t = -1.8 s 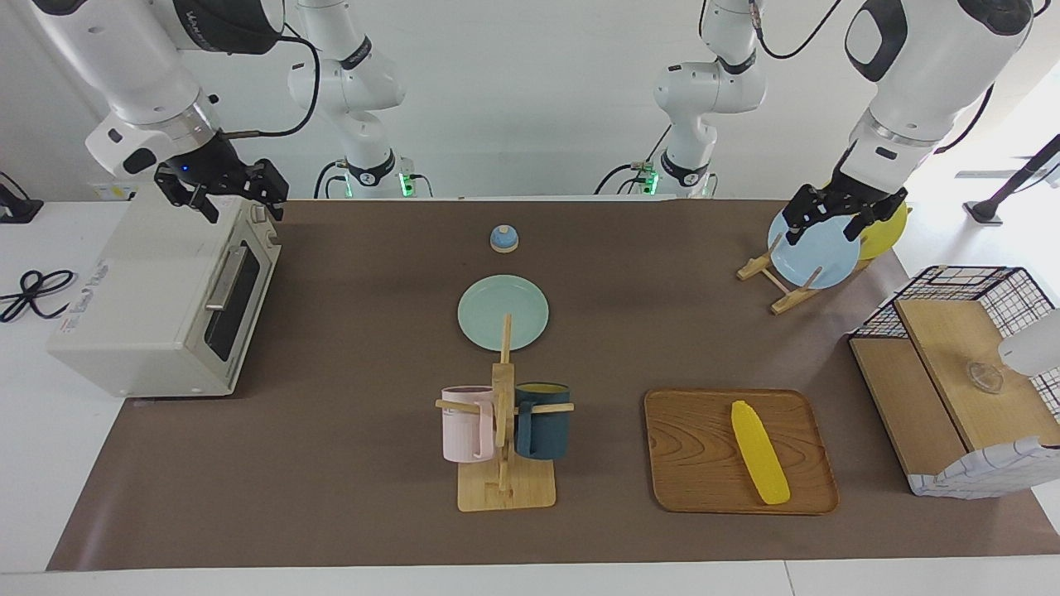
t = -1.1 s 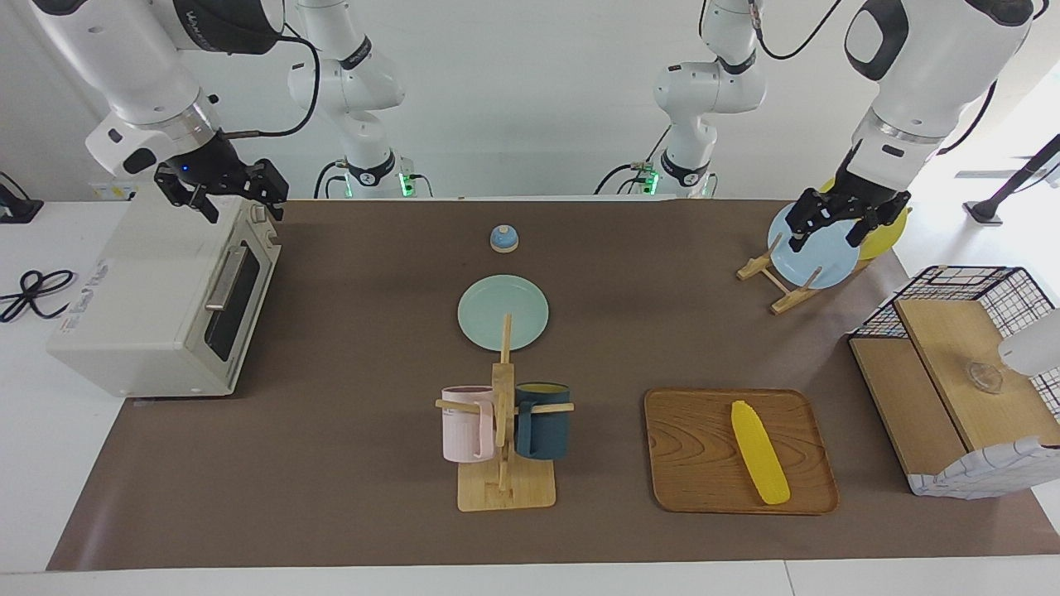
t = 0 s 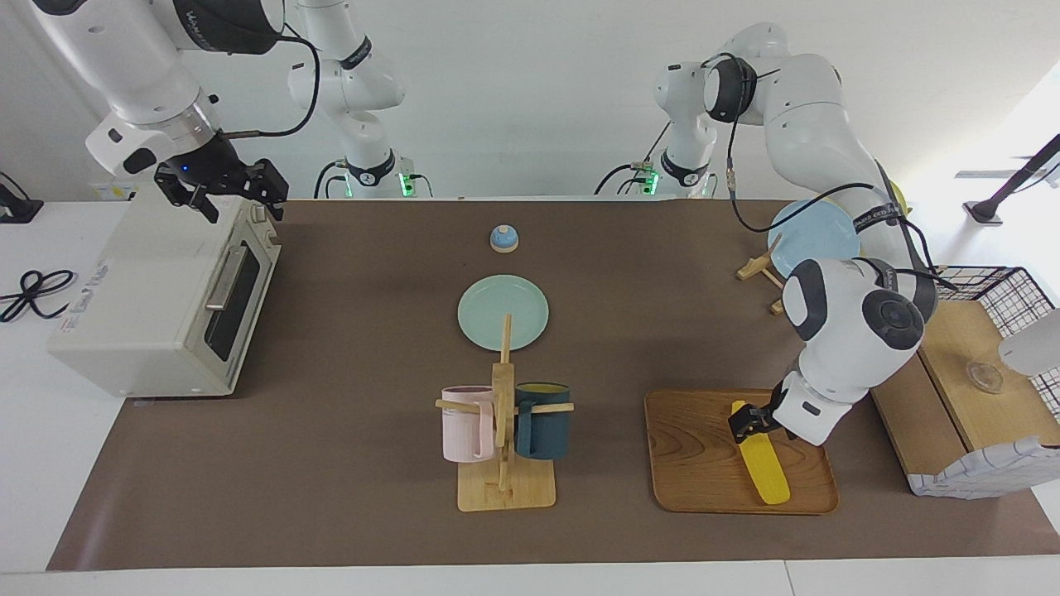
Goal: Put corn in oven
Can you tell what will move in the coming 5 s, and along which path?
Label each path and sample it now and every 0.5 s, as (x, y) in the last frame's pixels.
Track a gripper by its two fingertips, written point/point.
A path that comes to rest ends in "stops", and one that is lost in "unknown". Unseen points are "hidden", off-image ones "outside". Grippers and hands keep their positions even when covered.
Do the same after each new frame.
yellow corn cob: (760, 452) (760, 452) (763, 435) (746, 401) (636, 305) (537, 295) (515, 308) (513, 310) stops
robot's left gripper: (743, 439)/(791, 434) (743, 464)/(790, 460) (751, 468)/(780, 466) (749, 425)/(778, 422) (615, 316)/(643, 314) (521, 302)/(548, 303) (496, 320)/(522, 321) (492, 320)/(526, 322) (549, 304)/(595, 302) (718, 284)/(769, 280) (778, 245)/(829, 239)
robot's right gripper: (217, 218)/(277, 216) (217, 218)/(277, 216) (217, 218)/(277, 216) (217, 218)/(277, 216) (217, 218)/(277, 216) (222, 214)/(281, 212) (223, 225)/(264, 223) (239, 252)/(240, 252) (226, 262)/(226, 262) (227, 266)/(227, 266) (263, 273)/(264, 273)

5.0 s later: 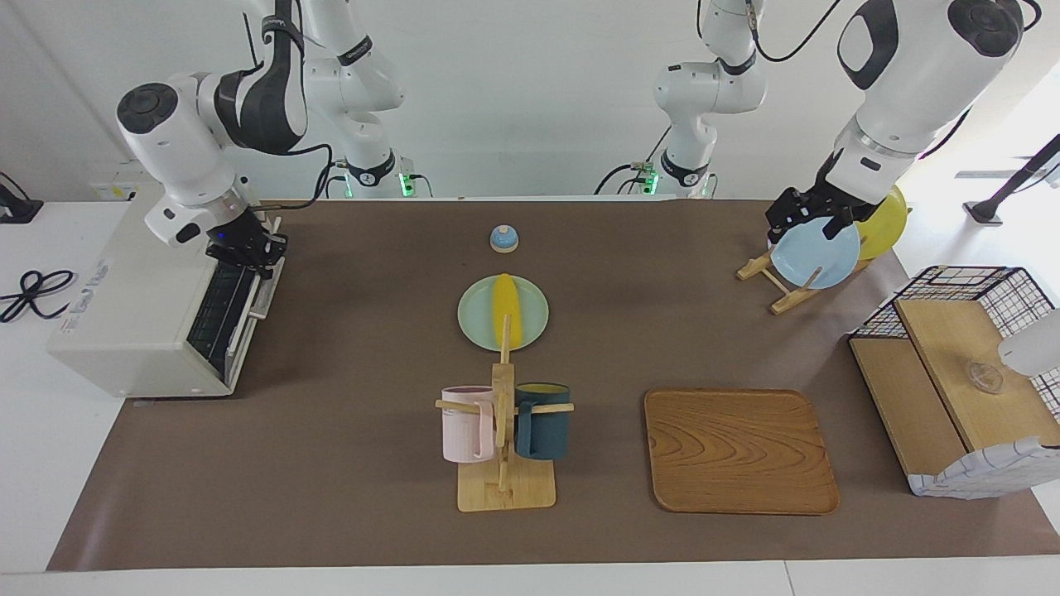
toaster oven door with glass window: (250, 301) (266, 310) (283, 319) (288, 323) stops
robot's left gripper: (779, 246)/(830, 241) (786, 244)/(837, 238) (800, 254)/(852, 247) (790, 237)/(843, 230) stops
robot's right gripper: (261, 273)/(262, 273) (308, 299)/(309, 299) (329, 322)/(329, 322) (345, 322)/(345, 322) (374, 320)/(393, 318) (344, 271)/(396, 264) (354, 272)/(407, 260) (450, 274)/(500, 259) (549, 322)/(594, 312) (539, 325)/(578, 317) (531, 316)/(557, 316)

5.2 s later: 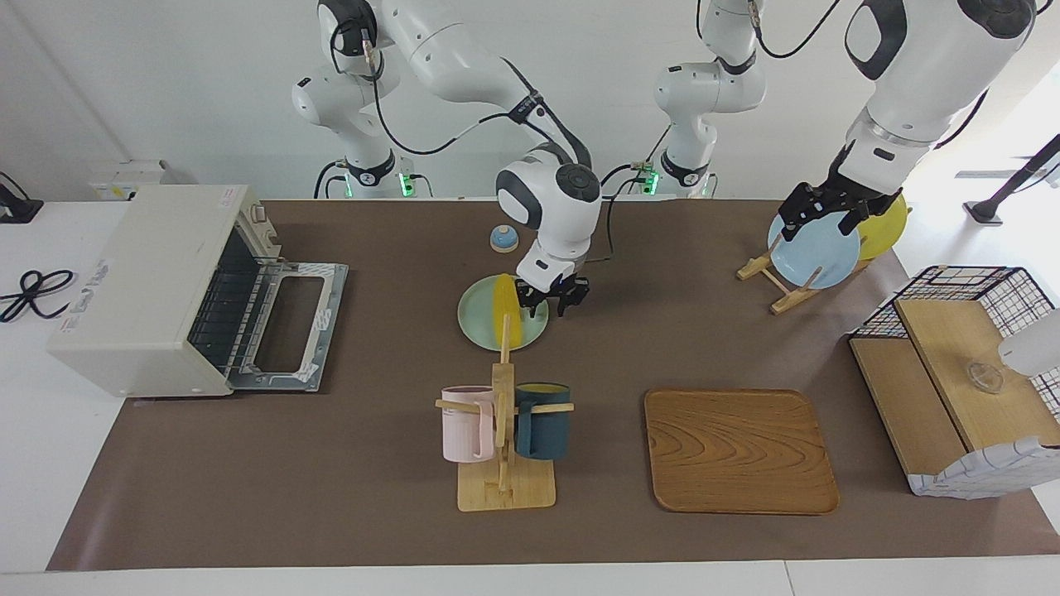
yellow corn cob: (507, 311) (494, 311) (416, 311) (314, 309) (271, 309) (214, 314) (235, 307) (232, 310) (232, 310) (229, 309) (217, 306)
pale green plate: (503, 313) (494, 313) (422, 311) (321, 308) (278, 307) (224, 313) (232, 311) (235, 311) (235, 311) (232, 310) (221, 307)
robot's right gripper: (529, 316)/(551, 316) (536, 309)/(537, 309) (471, 301)/(472, 301) (375, 290)/(376, 290) (280, 295)/(282, 295) (271, 300)/(272, 300) (268, 301)/(283, 299) (321, 302)/(332, 301) (355, 308)/(355, 308) (348, 309)/(348, 309) (340, 306)/(341, 306)

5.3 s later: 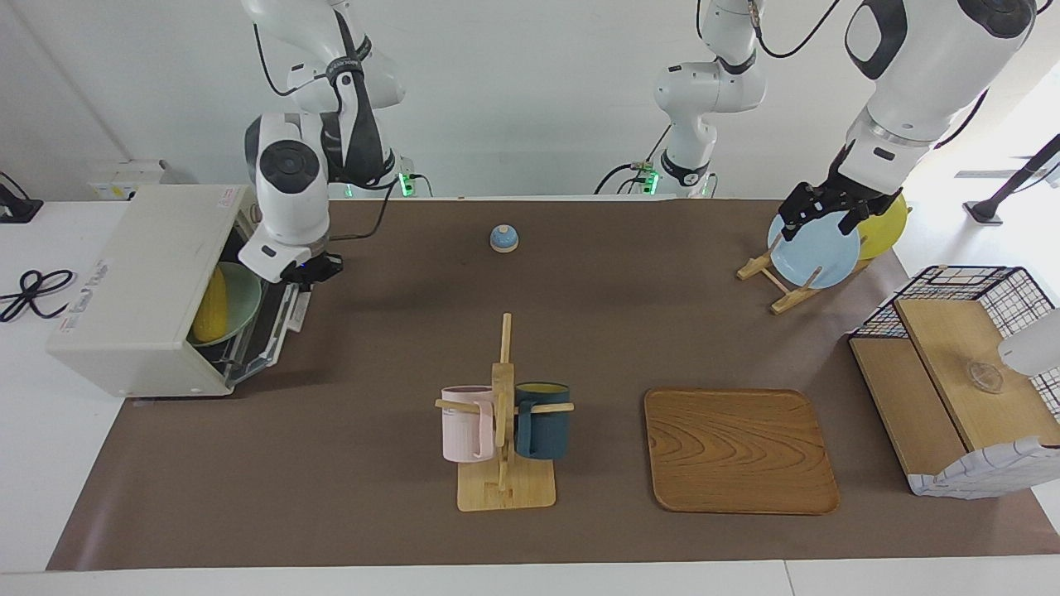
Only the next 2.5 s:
toaster oven door with glass window: (270, 308) (239, 300) stops
robot's right gripper: (308, 289)/(308, 289) (225, 263)/(226, 263) (217, 225)/(228, 225) (220, 211)/(277, 204) (242, 202)/(305, 193) (233, 201)/(296, 194)

